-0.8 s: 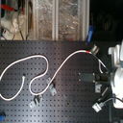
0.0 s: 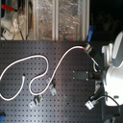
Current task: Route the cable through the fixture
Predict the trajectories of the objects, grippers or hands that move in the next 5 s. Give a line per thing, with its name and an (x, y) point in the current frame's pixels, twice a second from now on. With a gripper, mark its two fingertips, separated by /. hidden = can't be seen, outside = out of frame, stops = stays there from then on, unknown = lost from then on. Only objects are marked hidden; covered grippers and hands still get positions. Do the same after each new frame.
robot's right gripper: (99, 73)/(99, 71) (95, 77)/(95, 76) (92, 80)/(92, 78) (90, 81)/(90, 80) (89, 84)/(89, 83) (92, 88)/(92, 87) (95, 87)/(95, 86) (98, 86)/(98, 84) (97, 84)/(97, 83) (95, 82)/(95, 81) (90, 84)/(90, 83)

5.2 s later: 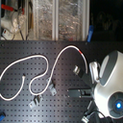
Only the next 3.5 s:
robot's right gripper: (91, 84)/(91, 83) (91, 83)/(91, 81) (87, 83)/(87, 82) (86, 86)/(86, 84) (89, 88)/(89, 87) (91, 88)/(91, 87) (92, 82)/(92, 81) (89, 79)/(89, 78)

